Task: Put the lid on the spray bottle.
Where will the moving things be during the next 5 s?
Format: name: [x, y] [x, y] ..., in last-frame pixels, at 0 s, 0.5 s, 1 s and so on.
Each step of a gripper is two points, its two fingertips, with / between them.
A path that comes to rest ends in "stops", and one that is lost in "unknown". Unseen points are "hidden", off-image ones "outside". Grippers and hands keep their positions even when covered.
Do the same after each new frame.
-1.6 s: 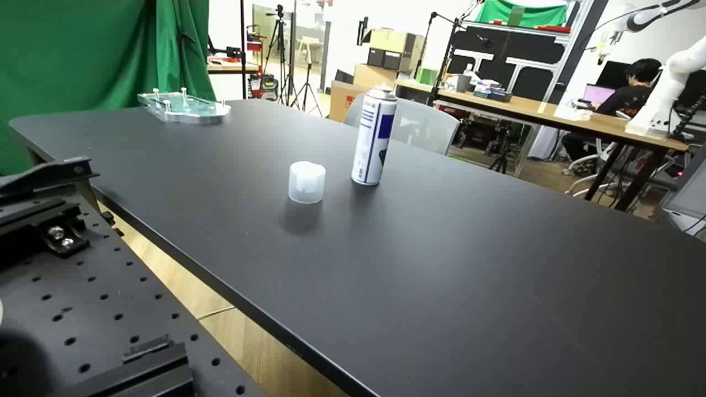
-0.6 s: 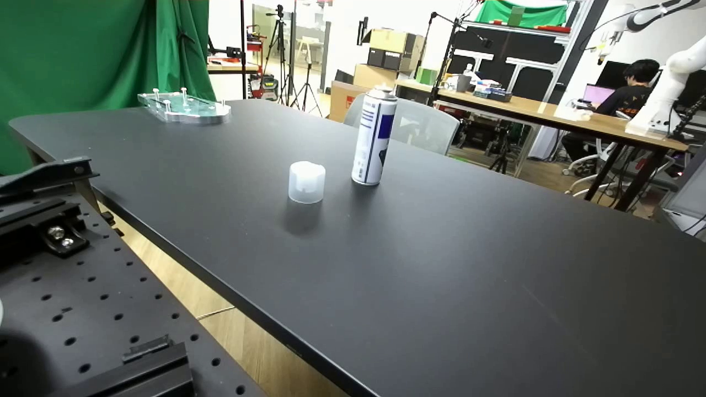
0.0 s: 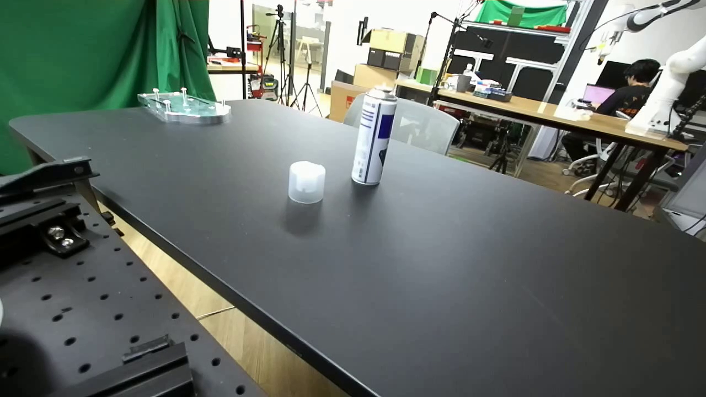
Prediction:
translucent white plastic lid: [307, 182] [307, 182] [307, 182] [307, 182] [307, 182] [307, 182] [305, 182] [303, 181] [304, 179] [328, 136] [349, 96]
gripper: outside outside [360, 60]/[296, 62] [353, 72]/[291, 72] [336, 126]/[279, 119] [339, 157]/[287, 148] [338, 170]/[290, 160] [328, 175]/[284, 167] [322, 177]/[289, 170] [345, 137]/[311, 131] [379, 73]/[342, 70]

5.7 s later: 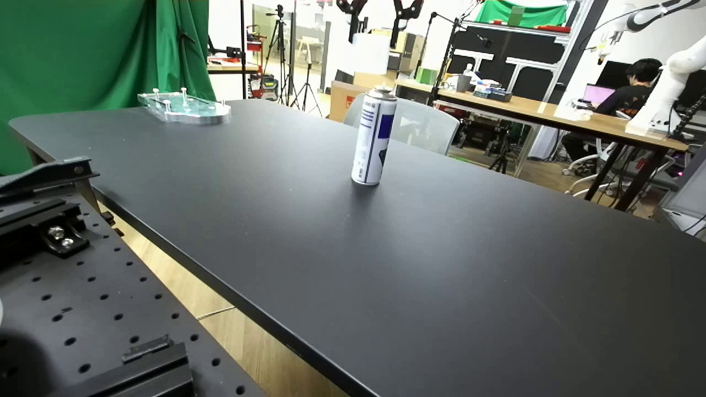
translucent white plastic lid: [371, 53] [373, 59] [385, 67] [389, 78] [386, 77] [383, 78] stops
gripper: [390, 49]/[354, 45] [390, 52]/[354, 48] [403, 62]/[369, 58] [407, 74]/[376, 70] [404, 73]/[372, 69] [400, 75]/[368, 70] stops

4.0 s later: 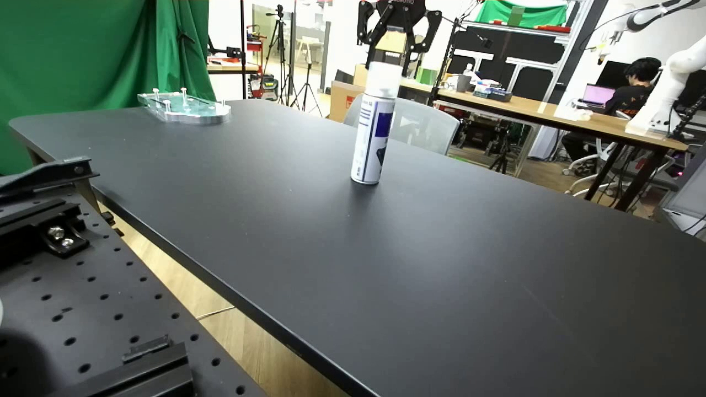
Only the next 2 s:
gripper: [402, 78]/[370, 72] [401, 77]/[369, 72] [399, 78]/[365, 72] [405, 78]/[359, 69] [414, 58]/[367, 56]

